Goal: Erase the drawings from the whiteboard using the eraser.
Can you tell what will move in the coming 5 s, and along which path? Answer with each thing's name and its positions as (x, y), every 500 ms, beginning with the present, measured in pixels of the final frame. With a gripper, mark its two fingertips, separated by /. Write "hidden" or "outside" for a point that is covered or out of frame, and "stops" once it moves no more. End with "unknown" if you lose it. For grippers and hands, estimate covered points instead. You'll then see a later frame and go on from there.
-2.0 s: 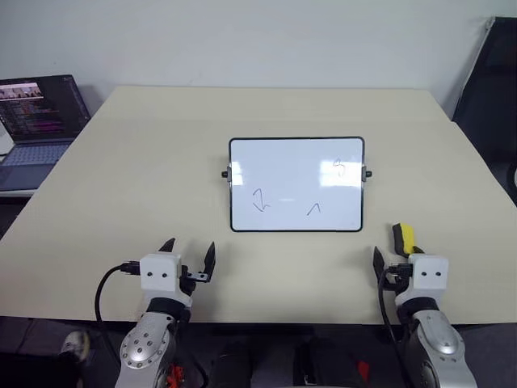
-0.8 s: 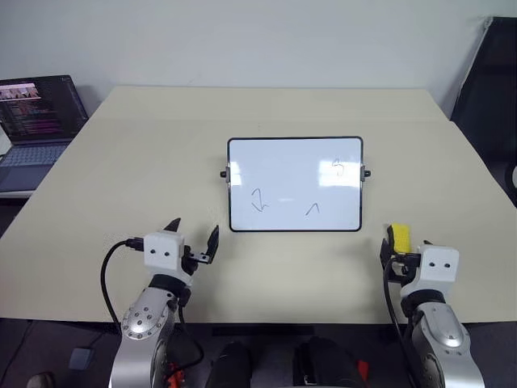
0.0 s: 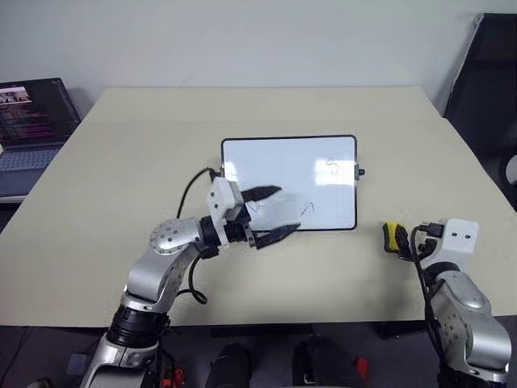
yellow and black eraser: (394, 238) (394, 238) (394, 238) (393, 237) (393, 237) (394, 236) (395, 236) (392, 221) (374, 193) (354, 162) (344, 150)
left gripper: (282, 188)/(301, 224) (295, 213)/(304, 252) (296, 213)/(305, 251) (295, 213)/(304, 251) (291, 212)/(301, 249) (288, 210)/(298, 247) (286, 209)/(296, 246) (284, 200)/(300, 233) (279, 188)/(299, 218) (278, 178)/(300, 205) (281, 173)/(302, 201)
right gripper: (398, 226)/(431, 229) (392, 226)/(425, 231) (388, 222)/(420, 230) (381, 222)/(412, 229) (376, 226)/(407, 226) (381, 229)/(405, 227) (385, 230)/(403, 228) (382, 213)/(402, 212) (364, 188)/(384, 185) (345, 159)/(365, 156) (334, 148)/(355, 145)

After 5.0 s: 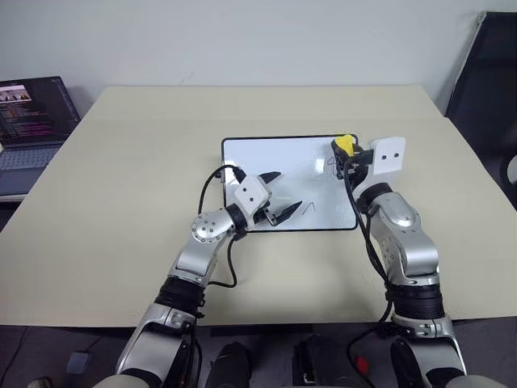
yellow and black eraser: (344, 150) (331, 161) (338, 192) (338, 176) (338, 161) (344, 192) (343, 169) (343, 168) (342, 189) (341, 196) (316, 190)
left gripper: (281, 173)/(302, 201) (283, 172)/(304, 200) (280, 172)/(301, 200) (279, 172)/(300, 200) (277, 172)/(298, 200) (275, 175)/(296, 203) (276, 175)/(297, 204) (275, 176)/(296, 205) (273, 180)/(294, 208) (263, 203)/(286, 231) (258, 206)/(281, 233)
right gripper: (334, 148)/(355, 145) (322, 159)/(342, 154) (329, 192)/(348, 185) (329, 177)/(348, 170) (330, 162)/(347, 155) (335, 193)/(353, 186) (334, 169)/(352, 162) (334, 168)/(352, 162) (332, 189)/(351, 182) (330, 197)/(349, 189) (306, 192)/(324, 183)

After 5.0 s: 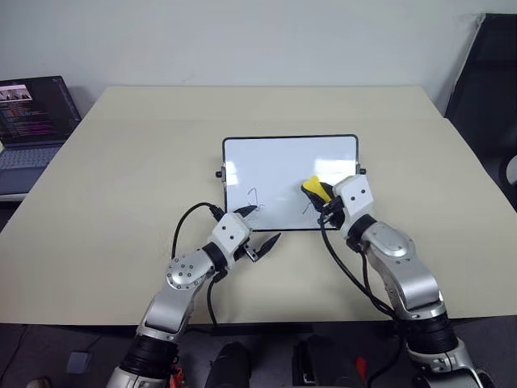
yellow and black eraser: (316, 190) (316, 201) (326, 222) (321, 200) (309, 209) (311, 216) (323, 220) (328, 211) (320, 197) (297, 197) (272, 190)
left gripper: (258, 206)/(281, 233) (258, 197)/(281, 224) (258, 197)/(281, 224) (257, 196)/(281, 223) (256, 193)/(280, 220) (256, 193)/(279, 220) (256, 193)/(279, 220) (258, 192)/(282, 218) (241, 200)/(269, 222) (226, 212)/(257, 231) (231, 210)/(260, 228)
right gripper: (306, 192)/(324, 183) (307, 203)/(325, 194) (317, 225)/(334, 216) (313, 203)/(330, 194) (301, 211)/(317, 201) (303, 218)/(319, 209) (315, 223)/(330, 213) (320, 213)/(336, 204) (311, 200)/(328, 190) (288, 200)/(305, 190) (264, 194)/(279, 182)

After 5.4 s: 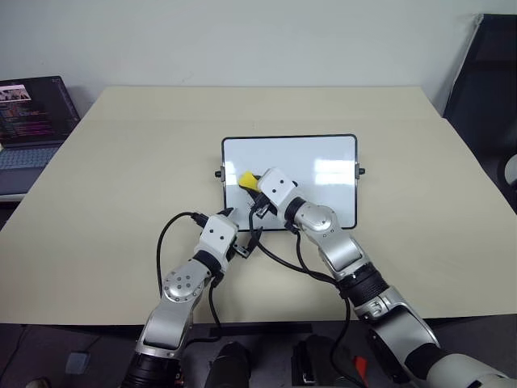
yellow and black eraser: (252, 183) (262, 195) (277, 204) (260, 183) (270, 195) (279, 207) (275, 207) (259, 203) (249, 199) (271, 206) (270, 206)
left gripper: (234, 208)/(263, 226) (235, 204)/(264, 223) (238, 202)/(267, 222) (240, 201)/(267, 222) (234, 205)/(263, 225) (229, 208)/(259, 227) (220, 208)/(250, 228) (209, 206)/(239, 224) (202, 203)/(232, 221) (204, 200)/(232, 219) (209, 200)/(238, 220)
right gripper: (244, 188)/(258, 176) (254, 200)/(269, 189) (269, 208)/(284, 196) (252, 187)/(268, 175) (263, 199)/(277, 187) (273, 212)/(287, 199) (269, 212)/(283, 199) (252, 208)/(266, 195) (243, 205)/(257, 192) (264, 211)/(278, 198) (264, 212)/(278, 199)

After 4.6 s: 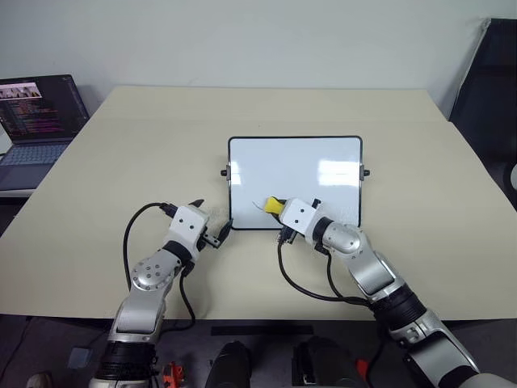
yellow and black eraser: (276, 208) (269, 206) (253, 203) (260, 210) (280, 210) (327, 204) (389, 198) (416, 221) (412, 223) (409, 227) (407, 230)
left gripper: (204, 200)/(233, 218) (210, 200)/(239, 220) (210, 202)/(239, 221) (209, 202)/(238, 221) (221, 201)/(249, 221) (251, 203)/(275, 228) (295, 206)/(313, 238) (310, 211)/(320, 245) (310, 217)/(318, 251) (307, 217)/(315, 251) (303, 216)/(313, 249)
right gripper: (270, 213)/(283, 200) (263, 212)/(276, 199) (246, 209)/(260, 196) (254, 215)/(268, 202) (275, 216)/(288, 203) (320, 207)/(336, 197) (379, 199)/(398, 193) (407, 221)/(426, 216) (403, 222)/(424, 219) (399, 223)/(424, 222) (397, 222)/(427, 224)

